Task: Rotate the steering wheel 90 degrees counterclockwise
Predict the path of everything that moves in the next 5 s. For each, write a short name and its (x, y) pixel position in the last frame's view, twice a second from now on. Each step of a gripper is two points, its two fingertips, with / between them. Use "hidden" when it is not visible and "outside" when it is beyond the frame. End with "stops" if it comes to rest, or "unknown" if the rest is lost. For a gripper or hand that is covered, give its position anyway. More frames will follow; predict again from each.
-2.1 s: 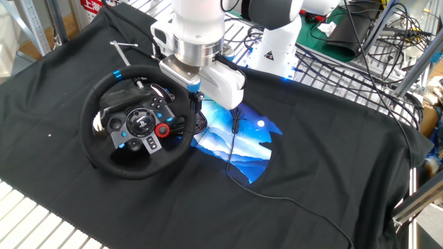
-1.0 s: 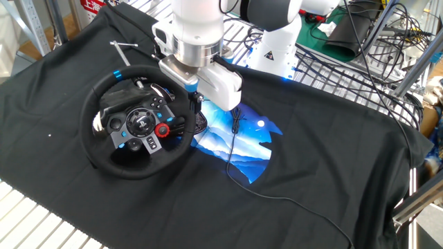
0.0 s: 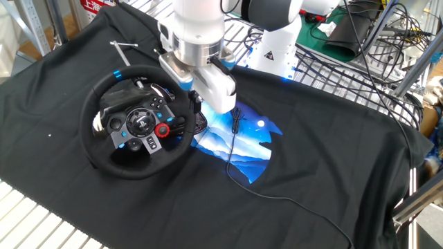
gripper: (196, 111)/(196, 111) (196, 110)/(196, 110) (195, 110)/(195, 110) (196, 106)/(196, 106) (193, 99)/(193, 99) (178, 82)/(178, 82) (174, 74)/(174, 74) stops

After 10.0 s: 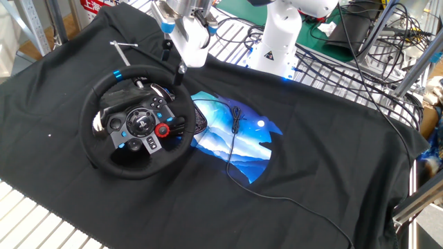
gripper: (171, 73)/(171, 73) (165, 64)/(176, 86) (163, 69)/(173, 90) (162, 71)/(173, 92) (160, 73)/(171, 94) (159, 75)/(170, 95) stops

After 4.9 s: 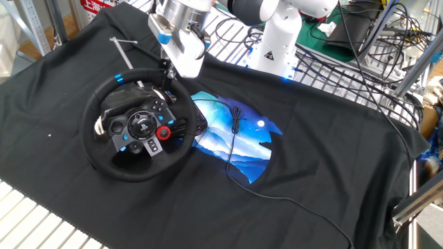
black steering wheel: (138, 125) (139, 125) (143, 123) (145, 122) (154, 120) stops
black wired mouse: (195, 121) (196, 121) (197, 119) (199, 118) (204, 116) stops
gripper: (157, 76)/(169, 97) (160, 82)/(165, 89) (162, 78)/(166, 85) (162, 78)/(167, 85) (162, 72)/(167, 79) (159, 71)/(164, 77) (156, 71)/(161, 78) (154, 71)/(159, 78) (153, 71)/(158, 79) (151, 74)/(156, 81) (146, 74)/(152, 81)

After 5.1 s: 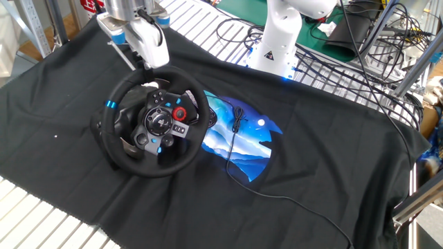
gripper: (145, 74)/(151, 81) (141, 77)/(147, 83) (138, 79)/(145, 86) (136, 82)/(142, 88) (135, 83)/(142, 89) (135, 83)/(141, 89) (135, 83)/(141, 90) (135, 83)/(141, 90) (135, 83)/(141, 89) (135, 83)/(141, 89) (133, 80)/(146, 94)

